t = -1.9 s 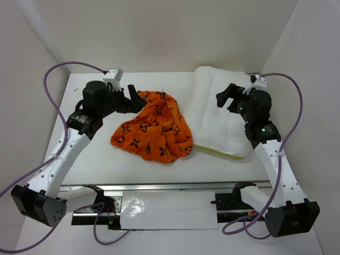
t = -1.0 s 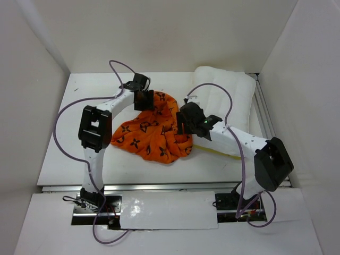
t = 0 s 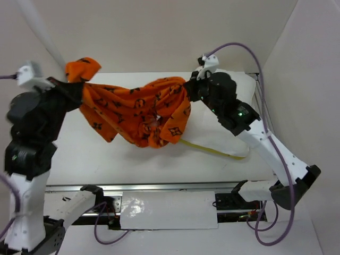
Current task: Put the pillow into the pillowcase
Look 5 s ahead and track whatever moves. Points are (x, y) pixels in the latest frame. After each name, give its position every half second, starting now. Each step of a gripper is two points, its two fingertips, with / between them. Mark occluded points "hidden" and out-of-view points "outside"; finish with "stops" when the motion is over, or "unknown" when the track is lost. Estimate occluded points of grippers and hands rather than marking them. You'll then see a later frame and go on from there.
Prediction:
orange patterned pillowcase: (136, 108) (138, 115) (133, 114) (126, 119) (124, 120) (124, 120) (134, 107) (133, 126) (125, 71) (122, 98) (122, 124)
robot's left gripper: (81, 81)/(81, 81) (73, 86)/(73, 86) (71, 96)/(71, 96) (69, 109)/(69, 109) (69, 112)/(69, 112) (69, 110)/(69, 110) (37, 78)/(37, 78) (56, 62)/(56, 62) (55, 38)/(55, 38) (70, 111)/(71, 110) (59, 119)/(71, 103)
robot's right gripper: (185, 83)/(185, 83) (172, 58)/(172, 58) (164, 91)/(178, 85) (146, 142)/(159, 129) (153, 152)/(165, 140) (155, 139)/(155, 139) (207, 68)/(207, 68) (209, 51)/(209, 51) (213, 30)/(213, 30) (179, 121)/(179, 121) (170, 143)/(184, 135)

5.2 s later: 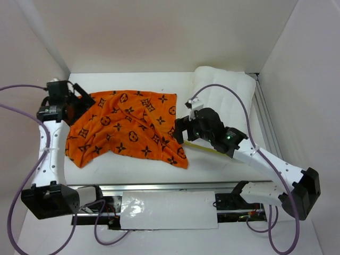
orange patterned pillowcase: (122, 126) (120, 125) (120, 126) (121, 128) (123, 133) stops
white pillow with yellow edge: (218, 112) (218, 112) (218, 111) (211, 113) (197, 117) (192, 118) (192, 118) (206, 110) (215, 108) (215, 109) (213, 113)
robot's left gripper: (80, 116)/(94, 102) (136, 143)/(150, 141) (149, 154)/(152, 154) (149, 164)/(149, 164) (144, 176)/(149, 175) (134, 158)/(149, 155) (128, 145)/(141, 142) (135, 142)/(147, 140) (141, 134)/(150, 132) (139, 131)/(147, 129) (144, 129)/(144, 129)
robot's right gripper: (174, 134)/(190, 126) (197, 135)/(214, 133) (197, 137)/(205, 136) (195, 125)/(195, 125) (170, 131)/(176, 129) (171, 133)/(182, 119) (168, 141)/(171, 135) (193, 106)/(193, 106) (196, 105)/(196, 105) (194, 107)/(194, 107) (195, 108)/(195, 108)

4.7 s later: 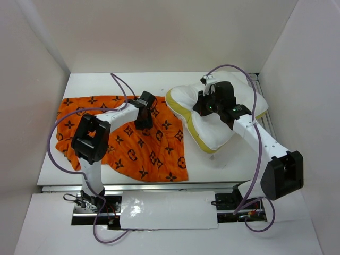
orange patterned pillowcase: (123, 134) (123, 134) (123, 135) (123, 135) (123, 134) (120, 129) (118, 116) (120, 112) (122, 114) (120, 114) (118, 114)
white pillow with yellow edge: (215, 109) (211, 116) (204, 119) (196, 117) (191, 108) (187, 102) (189, 92) (190, 90) (189, 93) (189, 95) (188, 98)
robot's left gripper: (142, 129)/(148, 128) (143, 125)/(143, 125) (143, 117)/(143, 117) (151, 119)/(151, 119) (151, 118)/(151, 118) (149, 121)/(149, 121) (151, 119)/(151, 119) (158, 115)/(159, 115) (143, 100)/(156, 97) (138, 86)/(151, 82) (141, 87)/(150, 84)
robot's right gripper: (194, 107)/(194, 107) (192, 113)/(192, 113) (174, 131)/(174, 131) (157, 116)/(157, 116) (151, 107)/(151, 107) (148, 102)/(148, 102) (151, 90)/(151, 90) (153, 85)/(153, 85) (169, 84)/(177, 90) (166, 69)/(178, 66) (165, 81)/(175, 76)

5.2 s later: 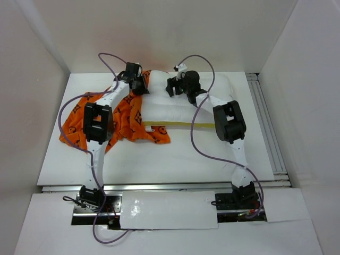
orange patterned pillowcase: (117, 114) (118, 135) (116, 136) (116, 136) (116, 136) (121, 130) (126, 124) (130, 120) stops
white pillow with yellow edge: (188, 99) (190, 134) (191, 137) (191, 137) (191, 137) (191, 134) (192, 131) stops
robot's left gripper: (145, 95)/(148, 94) (138, 127)/(149, 125) (137, 103)/(150, 101) (138, 107)/(145, 106) (145, 109)/(145, 109) (148, 101)/(148, 101) (166, 98)/(166, 98) (174, 98)/(184, 99) (162, 107)/(178, 108) (127, 148)/(143, 144) (128, 152)/(138, 148)
robot's right gripper: (165, 91)/(176, 85) (166, 122)/(176, 115) (171, 114)/(181, 103) (167, 119)/(173, 107) (166, 117)/(168, 114) (169, 115)/(169, 115) (167, 103)/(167, 103) (179, 92)/(184, 92) (188, 87)/(203, 86) (159, 137)/(170, 123) (156, 148)/(166, 134)

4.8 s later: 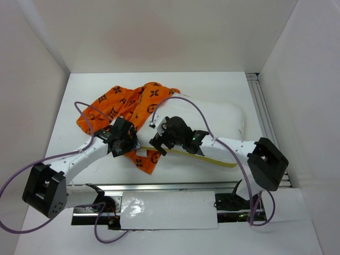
orange patterned pillowcase: (130, 118) (130, 117) (128, 115) (124, 116) (126, 119) (128, 122) (129, 123) (129, 123) (132, 121) (139, 117) (148, 119)
white pillow with yellow edge: (192, 129) (191, 129) (188, 126) (181, 118) (183, 119) (184, 120) (185, 120) (185, 120) (189, 121) (197, 119) (205, 126)
robot's left gripper: (123, 153)/(138, 148) (133, 154)/(133, 154) (142, 142)/(142, 142) (158, 149)/(158, 149) (157, 163)/(167, 162) (149, 142)/(168, 140) (143, 112)/(160, 111) (147, 103)/(147, 103) (159, 99)/(159, 99) (178, 99)/(178, 99) (193, 104)/(193, 104)
robot's right gripper: (156, 147)/(166, 132) (159, 137)/(162, 134) (154, 126)/(154, 126) (150, 114)/(150, 114) (154, 125)/(162, 122) (174, 106)/(188, 101) (172, 98)/(184, 88) (172, 101)/(174, 97) (178, 98)/(178, 98) (182, 89)/(182, 89) (188, 96)/(188, 96)

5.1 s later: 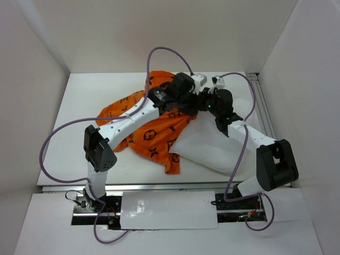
orange patterned pillowcase: (150, 120) (152, 124) (151, 126) (147, 128) (147, 127) (150, 121) (158, 105) (158, 107) (156, 112) stops
white pillow with yellow edge: (206, 128) (207, 135) (205, 137) (200, 137) (199, 137) (198, 133) (199, 129) (198, 130) (198, 138) stops
robot's left gripper: (198, 113)/(198, 113) (190, 112)/(199, 114) (178, 86)/(195, 90) (169, 87)/(182, 90) (181, 90)/(181, 90) (194, 91)/(194, 91) (208, 91)/(208, 91) (204, 93)/(204, 93) (199, 97)/(199, 97) (194, 106)/(208, 109) (146, 127)/(162, 126)
robot's right gripper: (191, 98)/(191, 98) (198, 101)/(198, 101) (193, 102)/(193, 102) (187, 104)/(187, 104) (186, 104)/(186, 104) (185, 100)/(185, 100) (189, 93)/(189, 93) (191, 92)/(195, 93) (194, 101)/(207, 106) (208, 113)/(224, 118) (196, 137)/(212, 138)

